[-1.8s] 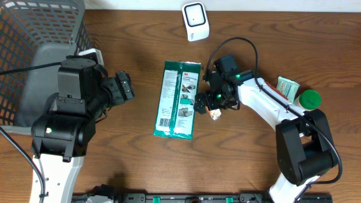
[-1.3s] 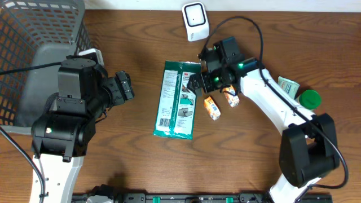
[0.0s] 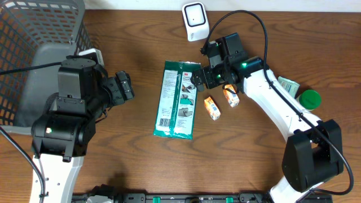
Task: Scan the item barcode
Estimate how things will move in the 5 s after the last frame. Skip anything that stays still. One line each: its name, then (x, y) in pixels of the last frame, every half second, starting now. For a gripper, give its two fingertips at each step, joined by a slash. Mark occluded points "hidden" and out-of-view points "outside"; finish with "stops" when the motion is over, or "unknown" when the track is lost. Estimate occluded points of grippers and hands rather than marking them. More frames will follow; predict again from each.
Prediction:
robot's right gripper: (192, 80)/(214, 72) (192, 80)/(215, 72) (192, 80)/(215, 72) (196, 80)/(220, 73) (275, 41)/(300, 48) (287, 43)/(312, 52) stops

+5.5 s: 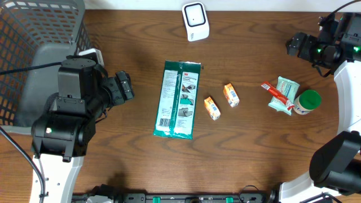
small orange tissue pack: (212, 108) (212, 108) (212, 108) (212, 108) (210, 109) (207, 112) (204, 115) (204, 116) (204, 116) (203, 116) (208, 109)
robot's right gripper: (287, 43)/(312, 52) (287, 43)/(311, 52) (281, 55)/(284, 57) (238, 81)/(240, 81) (221, 86)/(221, 86) (220, 96)/(220, 96) (203, 112)/(203, 112) (201, 96)/(214, 92) (207, 108)/(213, 107) (206, 113)/(213, 111) (204, 115)/(205, 115)

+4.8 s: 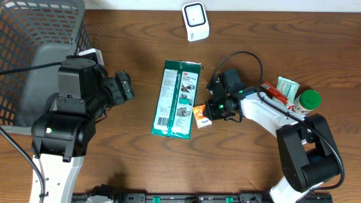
small orange tissue pack: (202, 116) (216, 99) (230, 83) hidden hidden (197, 11) (197, 14) (199, 12) (200, 15) hidden (269, 56)
robot's right gripper: (203, 114)/(207, 114) (215, 109)/(215, 109) (234, 90)/(234, 90) (240, 31)/(240, 31) (212, 7)/(212, 7) (198, 8)/(198, 8) (197, 14)/(197, 14) (200, 13)/(200, 13) (198, 11)/(198, 11) (209, 16)/(209, 16) (265, 40)/(265, 40)

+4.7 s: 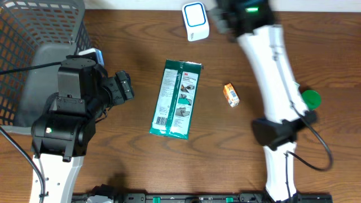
small orange tissue pack: hidden (269, 56) (282, 83) (289, 87) (291, 88) hidden (291, 88) hidden (291, 88) stops
small orange tissue pack: (231, 95) (231, 95) (231, 95) (231, 95) (231, 95) (231, 95) (232, 95) (230, 95) (229, 95) (223, 99) (218, 102)
robot's right gripper: (233, 13)/(233, 13) (273, 54)/(273, 54) (273, 85)/(293, 85) (269, 85)/(296, 86) (252, 75)/(252, 75) (231, 85)/(231, 85) (230, 85)/(230, 85) (226, 81)/(226, 81) (242, 84)/(243, 84) (220, 100)/(221, 100) (214, 96)/(226, 97)

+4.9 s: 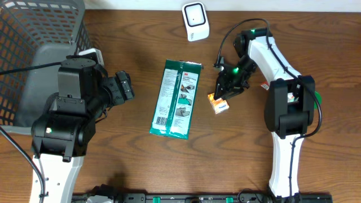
small orange tissue pack: (218, 102) (218, 102) (218, 102) (218, 102) (218, 102) (219, 99) (226, 90) hidden hidden hidden hidden
robot's right gripper: (215, 98)/(222, 99) (223, 88)/(236, 90) (225, 81)/(236, 79) (222, 95)/(230, 95) (220, 100)/(225, 99) (220, 100)/(220, 100) (232, 80)/(232, 80) (254, 49)/(254, 49) (253, 25)/(253, 25) (216, 8)/(216, 8) (202, 6)/(202, 6)

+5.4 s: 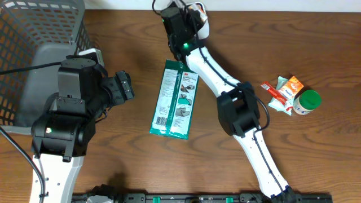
small orange tissue pack: (196, 12) (195, 11) (193, 12) hidden (257, 55) (262, 90) (272, 110) (274, 113) stops
robot's right gripper: (197, 14)/(197, 14) (196, 10)/(196, 10) (199, 13)/(199, 13) (209, 16)/(209, 16) (252, 42)/(252, 42) (267, 91)/(267, 91) (255, 101)/(282, 100) (245, 93)/(270, 95) (209, 87)/(231, 87) (207, 90)/(229, 88) (208, 91)/(230, 89)

